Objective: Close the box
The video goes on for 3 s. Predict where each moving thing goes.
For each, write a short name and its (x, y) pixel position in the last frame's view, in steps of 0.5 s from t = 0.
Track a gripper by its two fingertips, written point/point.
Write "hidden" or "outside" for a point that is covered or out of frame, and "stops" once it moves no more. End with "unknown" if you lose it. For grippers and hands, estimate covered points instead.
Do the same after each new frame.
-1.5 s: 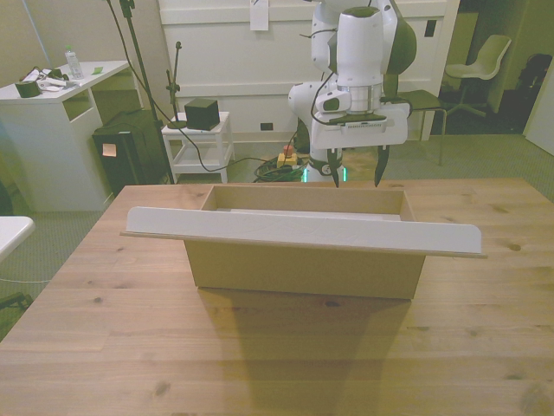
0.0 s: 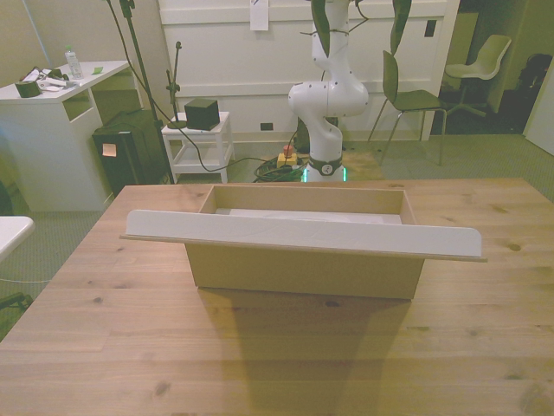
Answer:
brown cardboard box: (304, 240) (304, 240) (304, 240) (304, 240) (304, 240) (306, 222) (307, 208)
gripper: (326, 50)/(389, 48) (296, 78)/(373, 76) (250, 177)/(329, 177) (225, 251)/(304, 255) (224, 304)/(296, 310) (278, 162)/(341, 154) unknown

